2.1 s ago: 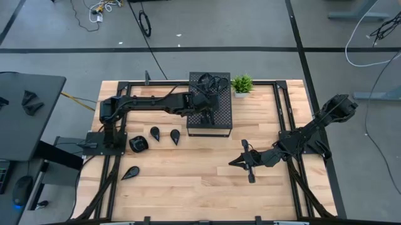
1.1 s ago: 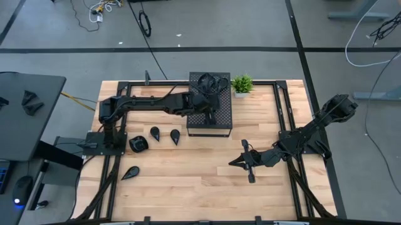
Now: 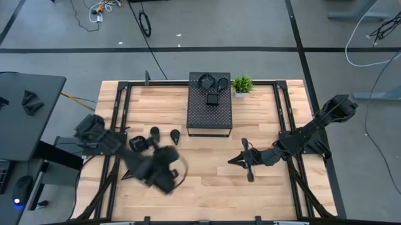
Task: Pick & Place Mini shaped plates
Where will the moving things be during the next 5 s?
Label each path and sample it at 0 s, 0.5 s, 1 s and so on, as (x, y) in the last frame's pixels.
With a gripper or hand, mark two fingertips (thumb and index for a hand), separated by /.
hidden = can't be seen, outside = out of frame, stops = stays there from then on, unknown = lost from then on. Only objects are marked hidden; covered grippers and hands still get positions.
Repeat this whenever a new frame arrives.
large black teardrop plate: (131, 173) hidden hidden hidden hidden (190, 163) hidden hidden hidden hidden hidden
robot's left gripper: (172, 148)/(172, 148) (135, 170)/(138, 174) (130, 173)/(133, 178) (128, 171)/(130, 175) (131, 177)/(131, 178) (179, 173)/(179, 174) (201, 161)/(201, 161) (205, 166)/(205, 166) (209, 167)/(209, 167) (211, 164)/(212, 168) (201, 160)/(203, 167)
robot's right gripper: (228, 162)/(228, 162) (226, 159)/(226, 158) (226, 159)/(226, 158) (226, 159)/(226, 158) (226, 159)/(226, 158) (226, 160)/(226, 159) (224, 163)/(222, 158) (223, 164)/(220, 153) (235, 170)/(234, 161) (239, 172)/(238, 165) (226, 172)/(224, 165)

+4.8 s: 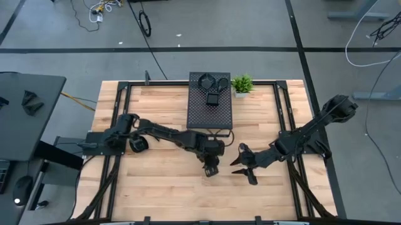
large black teardrop plate: hidden (210, 163) hidden hidden hidden (229, 132) (223, 90) (221, 85) (222, 83) stops
human hand: outside outside outside outside outside outside outside (254, 222)/(250, 217) (256, 221)/(251, 214) (260, 220)/(256, 213) (265, 220)/(264, 213)
robot's left gripper: (212, 162)/(214, 168) (187, 162)/(189, 169) (190, 170)/(193, 174) (191, 165)/(194, 169) (191, 164)/(194, 168) (192, 162)/(195, 166) (194, 159)/(197, 162) stops
robot's right gripper: (232, 173)/(231, 165) (214, 174)/(213, 167) (212, 171)/(210, 165) (211, 170)/(210, 167) (216, 172)/(215, 172) (231, 133)/(231, 133) (221, 95)/(221, 95) (221, 90)/(221, 89) (223, 86)/(223, 85) (224, 86)/(223, 83) (229, 80)/(229, 78)

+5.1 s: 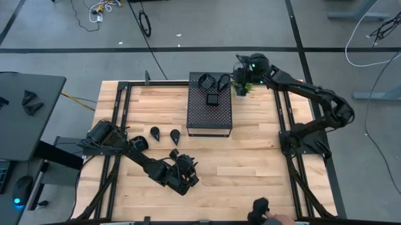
black polygonal plate: (138, 144) (138, 144) (138, 144) (138, 144) (138, 144) (138, 144) hidden hidden hidden (169, 159) (196, 171)
robot's left gripper: (195, 158)/(198, 162) (195, 158)/(198, 162) (195, 158)/(198, 162) (195, 158)/(198, 162) (186, 163)/(189, 167) (160, 151)/(162, 155) (143, 147)/(148, 154) (139, 148)/(142, 154) (140, 148)/(141, 150) (156, 162)/(156, 162) (194, 179)/(194, 179)
robot's right gripper: (230, 77)/(230, 75) (228, 76)/(229, 76) (227, 77)/(227, 77) (228, 76)/(228, 76) (224, 117)/(224, 117) (231, 166)/(231, 166) (232, 161)/(232, 161) (231, 160)/(231, 160) (231, 160)/(231, 160) (232, 160)/(232, 160) (229, 173)/(228, 173)

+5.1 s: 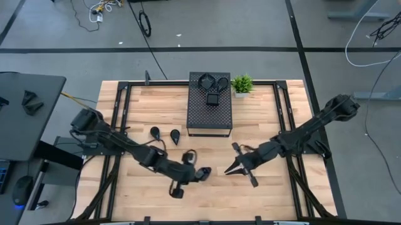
black polygonal plate: (202, 174) (212, 174) (214, 171) (220, 179) (216, 146) (205, 82) stops
human hand: outside outside outside outside outside (234, 223)/(237, 215) (234, 218)/(235, 211) (236, 216)/(233, 209) (241, 218)/(234, 211) outside outside
robot's left gripper: (198, 182)/(198, 182) (206, 183)/(206, 183) (207, 178)/(207, 178) (206, 169)/(204, 176) (181, 154)/(182, 162) (183, 159)/(185, 165) (185, 154)/(187, 159) (185, 154)/(187, 160) (185, 154)/(187, 160) (184, 156)/(186, 161) (163, 142)/(165, 147)
robot's right gripper: (226, 175)/(225, 173) (225, 182)/(220, 174) (218, 181)/(215, 177) (224, 186)/(224, 186) (214, 153)/(214, 152) (205, 92)/(205, 92) (206, 88)/(206, 87) (209, 89)/(209, 88) (212, 89)/(210, 83) (217, 85)/(218, 78) (228, 155)/(227, 152)

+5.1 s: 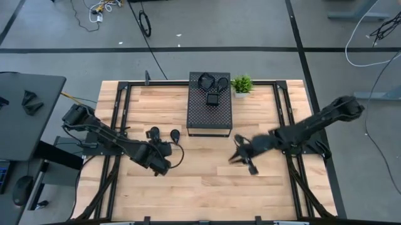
small black teardrop plate: (175, 136) (175, 136) (179, 143) (184, 151) (189, 159) (202, 170) (205, 176) (209, 166) (217, 139) (225, 112) (222, 88)
robot's left gripper: (163, 144)/(164, 149) (173, 141)/(173, 146) (175, 139)/(174, 143) (175, 143)/(175, 143) (188, 163)/(188, 163) (202, 178)/(202, 178) (204, 181)/(204, 181) (205, 180)/(204, 180) (207, 174)/(204, 180) (201, 166)/(200, 171) (202, 164)/(201, 167)
robot's right gripper: (229, 162)/(228, 160) (232, 163)/(231, 161) (230, 159)/(230, 157) (230, 159)/(230, 157) (231, 169)/(231, 167) (220, 177)/(217, 170) (211, 182)/(207, 174) (210, 182)/(209, 180) (218, 185)/(218, 185) (231, 133)/(231, 133) (221, 90)/(221, 89)

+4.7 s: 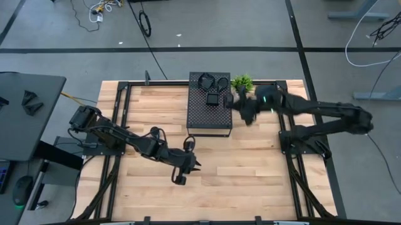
small black teardrop plate: (228, 101) (221, 86) stops
robot's left gripper: (201, 167)/(200, 171) (202, 163)/(201, 166) (202, 163)/(201, 166) (202, 163)/(201, 167) (202, 163)/(201, 167) (203, 163)/(203, 167) (203, 163)/(203, 167) (204, 163)/(203, 166) (204, 163)/(203, 166) (191, 147)/(192, 150) (154, 141)/(156, 146)
robot's right gripper: (227, 109)/(227, 109) (218, 88)/(218, 87) (220, 86)/(220, 86) (223, 87)/(222, 84) (226, 86)/(226, 82) (228, 79)/(228, 79) (226, 80)/(226, 80) (220, 74)/(220, 74) (221, 73)/(221, 73) (220, 97)/(220, 97) (233, 156)/(233, 156)

